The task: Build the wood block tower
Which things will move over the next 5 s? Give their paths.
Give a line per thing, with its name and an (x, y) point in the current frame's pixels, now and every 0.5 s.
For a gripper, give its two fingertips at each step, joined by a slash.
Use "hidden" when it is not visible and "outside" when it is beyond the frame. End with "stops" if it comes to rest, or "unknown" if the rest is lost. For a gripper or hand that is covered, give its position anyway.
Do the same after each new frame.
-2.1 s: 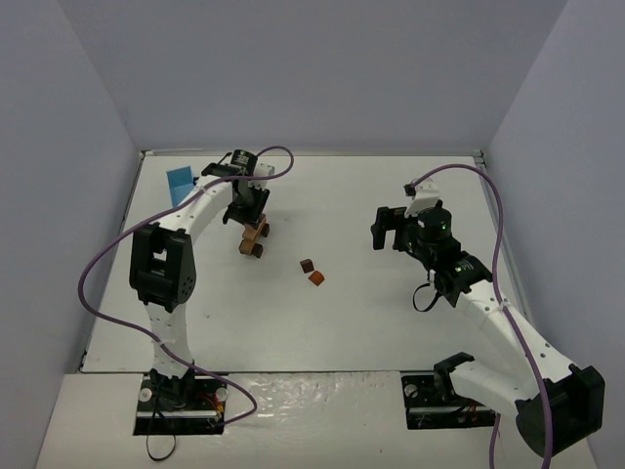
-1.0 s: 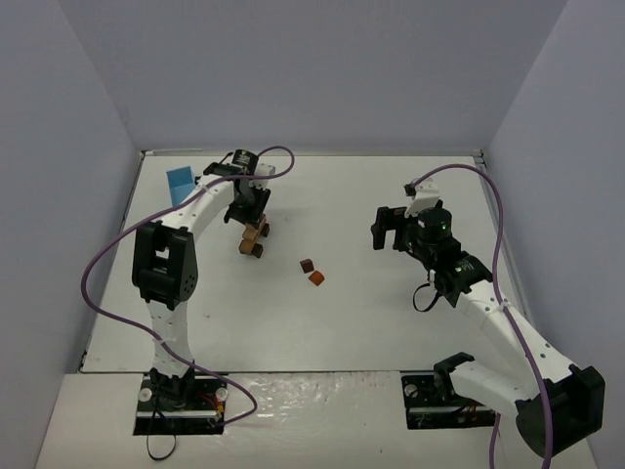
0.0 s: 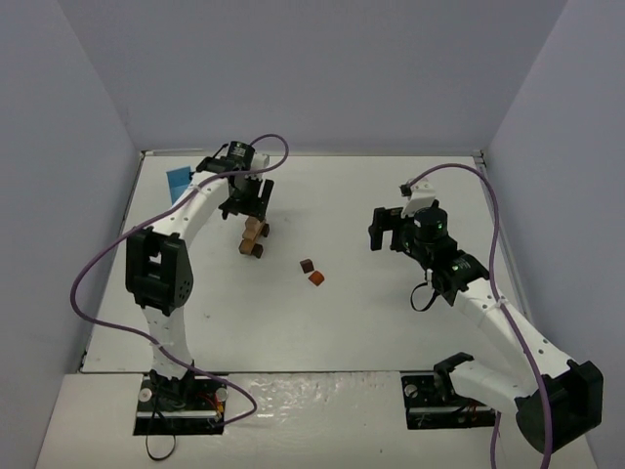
dark brown wood block: (307, 265) (307, 265) (307, 265) hidden hidden (295, 234) (293, 226) stops
left gripper: (234, 215)/(263, 220) (237, 228)/(252, 212) (240, 242)/(240, 204) (243, 249)/(239, 207) (246, 252)/(241, 210) (251, 247)/(246, 206) (266, 236)/(255, 206) (278, 234)/(267, 210) (286, 239)/(279, 215) (290, 237)/(285, 218) (294, 235)/(290, 219)
right gripper: (374, 249)/(394, 250) (345, 259)/(354, 245) (315, 270)/(310, 239) (304, 277)/(295, 243) (304, 277)/(296, 251) (300, 255)/(299, 240) (295, 235)/(299, 222) stops

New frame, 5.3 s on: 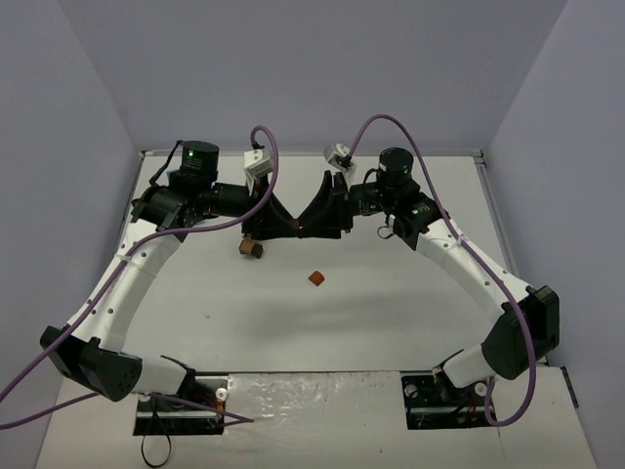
dark brown wood block: (293, 226) (286, 242) (284, 268) (280, 281) (277, 285) hidden hidden hidden hidden hidden hidden
left gripper: (297, 234)/(294, 221) (291, 248)/(290, 238) (283, 271)/(289, 268) (272, 279)/(287, 282) (265, 281)/(287, 286) (271, 290)/(283, 289) (274, 291)/(283, 289) (274, 292)/(284, 290) (274, 292)/(284, 291) (272, 290)/(281, 289) (269, 286)/(277, 284)
right gripper: (299, 235)/(299, 219) (322, 229)/(340, 231) (355, 234)/(377, 236) (368, 242)/(389, 240) (372, 246)/(392, 245) stops

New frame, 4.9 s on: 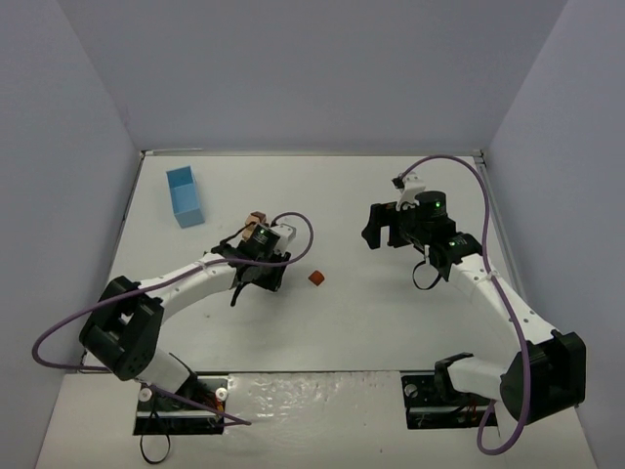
left gripper: (270, 289)/(279, 287) (242, 241)/(253, 237) (239, 242)/(250, 242) (240, 241)/(251, 241) (240, 239)/(253, 240) (241, 236)/(254, 238) stops

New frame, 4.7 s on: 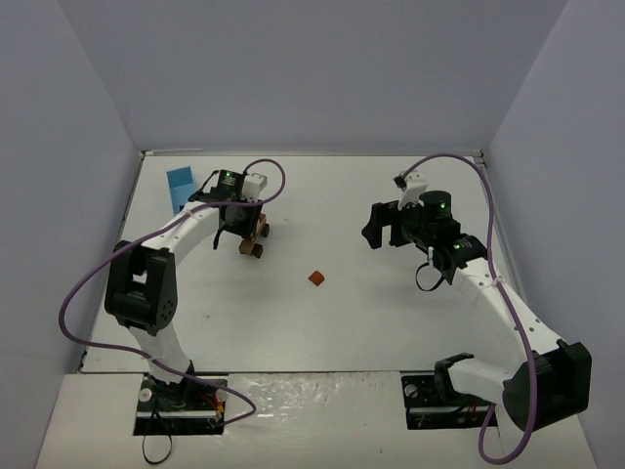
orange-red wood block: (316, 278) (316, 278) (316, 278) (316, 278) (316, 278) (316, 278) (316, 278) (316, 278) (316, 278) hidden (296, 288)
left gripper: (242, 234)/(255, 235) (242, 234)/(255, 235) (239, 233)/(257, 235) (253, 238)/(267, 228) (290, 253)/(284, 214) (307, 269)/(295, 231) (304, 283)/(329, 270) (304, 287)/(333, 269) (304, 288)/(326, 274) (288, 293)/(313, 282) (272, 295)/(316, 278)
right gripper: (373, 247)/(394, 245) (373, 247)/(394, 245) (373, 247)/(393, 246) (373, 249)/(393, 247) (375, 251)/(394, 249) (378, 262)/(399, 261) (381, 271)/(403, 273) (385, 278)/(407, 279) (384, 282)/(405, 283) (382, 284)/(404, 284) (382, 287)/(402, 286)

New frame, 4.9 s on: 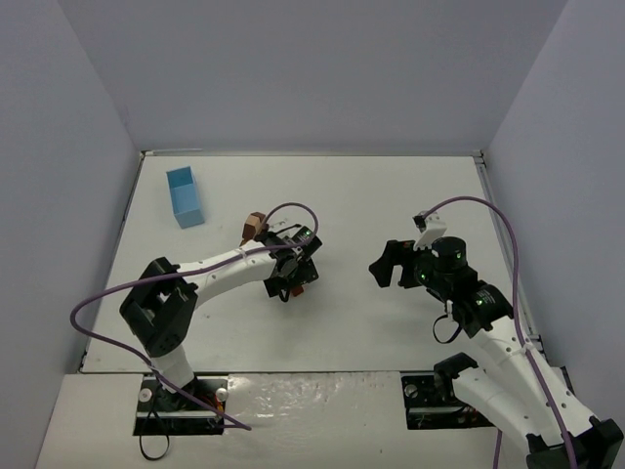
orange-red wood block: (296, 288) (296, 288) (296, 288) (295, 287) (288, 287) (253, 265) (241, 254) (243, 251) stops
left gripper: (271, 295)/(316, 278) (278, 294)/(316, 279) (280, 294)/(315, 280) (283, 293)/(310, 281) (277, 292)/(302, 282) (241, 268)/(267, 259) (231, 256)/(254, 253) (232, 252)/(254, 251) stops

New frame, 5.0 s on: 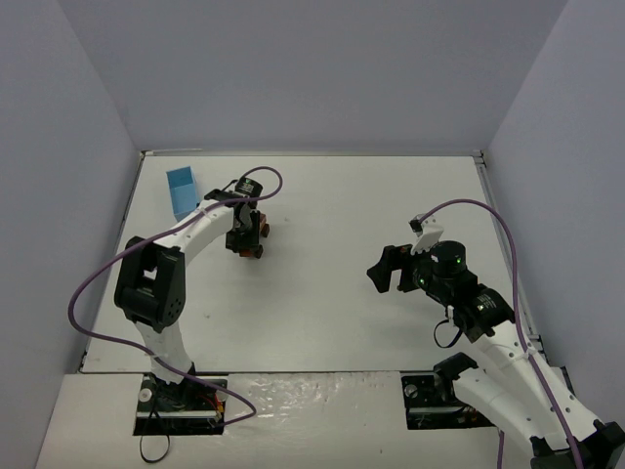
left gripper: (234, 251)/(257, 249) (234, 251)/(257, 249) (234, 250)/(257, 248) (234, 249)/(257, 247) (234, 248)/(257, 246) (233, 247)/(258, 246) (230, 245)/(260, 244) (219, 239)/(261, 236) (213, 232)/(238, 212) (201, 252)/(187, 205) (184, 282)/(162, 236)
right gripper: (380, 291)/(401, 290) (380, 291)/(401, 290) (380, 291)/(401, 290) (380, 291)/(401, 290) (380, 291)/(401, 290) (380, 291)/(401, 290) (380, 291)/(402, 290) (381, 291)/(403, 289) (399, 275)/(421, 275) (438, 260)/(461, 267) (463, 269)/(485, 280)

